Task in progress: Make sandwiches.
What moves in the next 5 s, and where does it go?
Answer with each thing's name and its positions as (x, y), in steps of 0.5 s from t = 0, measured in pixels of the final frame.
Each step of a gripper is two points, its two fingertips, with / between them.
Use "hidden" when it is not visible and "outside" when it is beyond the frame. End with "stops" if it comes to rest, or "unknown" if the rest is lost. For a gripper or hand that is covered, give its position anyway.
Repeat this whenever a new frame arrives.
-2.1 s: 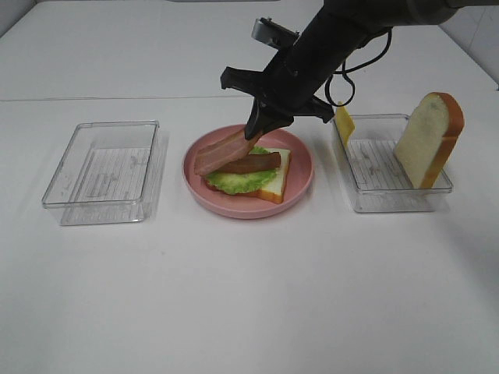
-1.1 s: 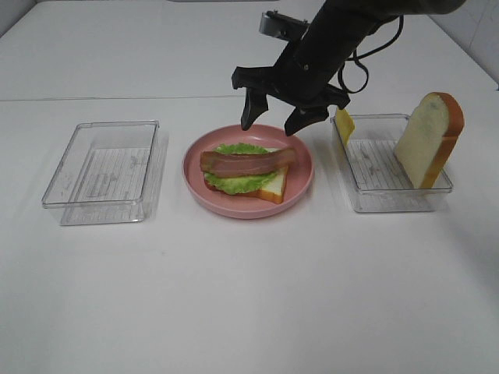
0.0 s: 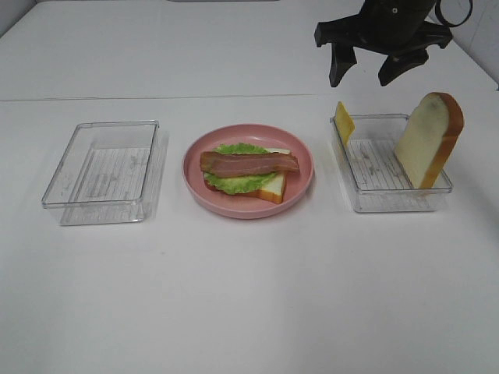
yellow cheese slice: (344, 125) (344, 125) (345, 126) (346, 127) (349, 122) (318, 95) (246, 103) (214, 136) (231, 151) (238, 160) (241, 164)
black robot gripper: (333, 87)/(383, 85) (323, 97)/(366, 97) (331, 110)/(359, 109) (340, 123)/(353, 121) (345, 115)/(351, 112) (316, 85)/(323, 82) (245, 96)/(252, 92) (210, 128)/(217, 126) (238, 145)/(245, 142) (240, 146)/(271, 149) (254, 111)/(300, 112)

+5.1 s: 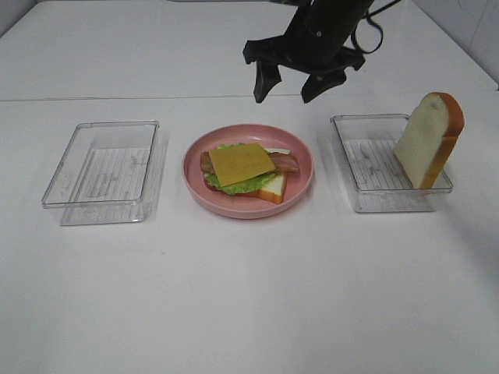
white bread slice: (430, 140) (430, 140) (430, 140) (430, 140) (430, 140) (416, 109) (353, 79) (279, 99) (264, 117) (249, 135) (242, 149)
black robot gripper: (258, 102)/(305, 102) (358, 64)/(412, 64) (426, 75)/(486, 78) (413, 116)/(468, 117) (424, 122)/(456, 116) (417, 88)/(441, 80) (360, 55)/(385, 52) (290, 78)/(314, 81) (277, 97)/(300, 103) (264, 116)/(286, 124) (255, 125)/(282, 142)

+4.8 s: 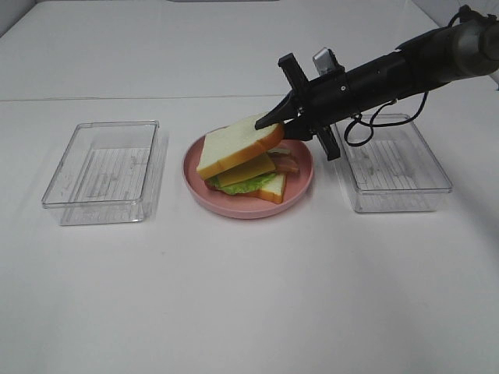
white bread slice: (240, 146) (245, 153) (248, 156) stops
black robot gripper: (256, 127)/(278, 137) (253, 121)/(289, 149) (295, 97)/(343, 121) (360, 65)/(418, 72) (460, 56)/(483, 59) outside outside outside outside outside outside

